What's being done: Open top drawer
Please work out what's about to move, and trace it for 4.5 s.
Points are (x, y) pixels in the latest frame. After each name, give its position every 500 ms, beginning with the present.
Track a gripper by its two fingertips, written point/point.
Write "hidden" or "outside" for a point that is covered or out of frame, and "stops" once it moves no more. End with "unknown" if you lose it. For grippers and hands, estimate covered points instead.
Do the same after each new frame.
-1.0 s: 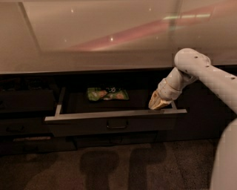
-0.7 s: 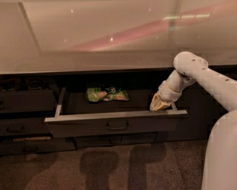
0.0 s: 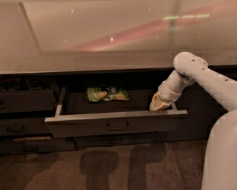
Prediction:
dark gray drawer: (115, 104) (115, 104) (116, 113) (117, 122) (117, 122) (117, 122) (117, 124) (117, 128) (117, 128) (117, 132)
green chip bag: (107, 92) (107, 92) (107, 101) (107, 109) (107, 109) (107, 109) (108, 112) (108, 115) (108, 115) (108, 119)
robot gripper: (150, 109)/(153, 112) (150, 109)/(153, 112) (148, 102)/(158, 118) (145, 94)/(164, 125) (145, 95)/(164, 125) (139, 105)/(160, 135) (136, 114)/(158, 143) (135, 115)/(158, 144) (135, 117)/(159, 147) (136, 120)/(160, 151)

